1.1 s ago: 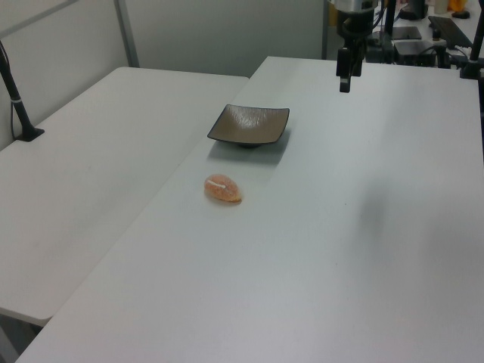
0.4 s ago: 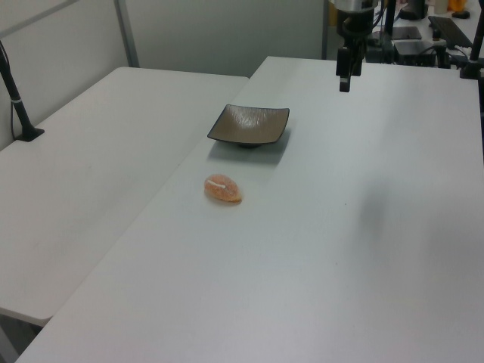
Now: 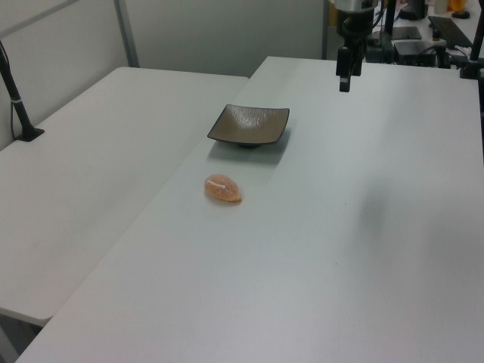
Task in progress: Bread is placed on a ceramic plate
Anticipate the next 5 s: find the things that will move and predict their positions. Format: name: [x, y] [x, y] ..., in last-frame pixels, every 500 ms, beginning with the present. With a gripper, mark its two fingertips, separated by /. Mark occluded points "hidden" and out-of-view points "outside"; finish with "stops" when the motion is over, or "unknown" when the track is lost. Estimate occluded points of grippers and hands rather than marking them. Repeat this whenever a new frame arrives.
bread roll: [222, 188] [222, 188] [222, 188] [222, 188] [222, 188] [223, 188] [223, 188] [224, 186] [221, 144] [230, 116] [244, 117]
gripper: [356, 77]/[345, 91] [335, 80]/[323, 94] [283, 98]/[265, 108] [258, 134]/[233, 142] [250, 166]/[224, 176] [240, 171]/[214, 181] [233, 177]/[216, 185] [228, 180]/[219, 184] [224, 143]/[214, 145] [237, 99]/[227, 99] [250, 111]/[241, 111]

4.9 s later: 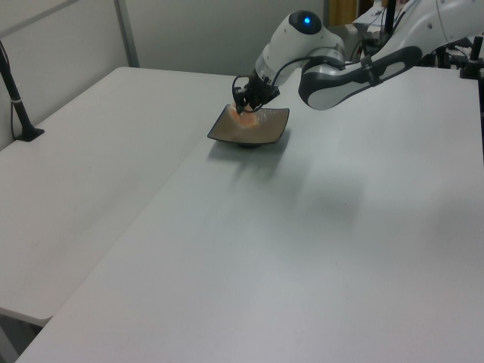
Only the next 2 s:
bread roll: [244, 116] [248, 125] [252, 131] stops
gripper: [249, 108]/[240, 109] [257, 120]/[244, 121] [265, 121]/[238, 124] [266, 105]/[240, 109] [299, 105]/[278, 119]

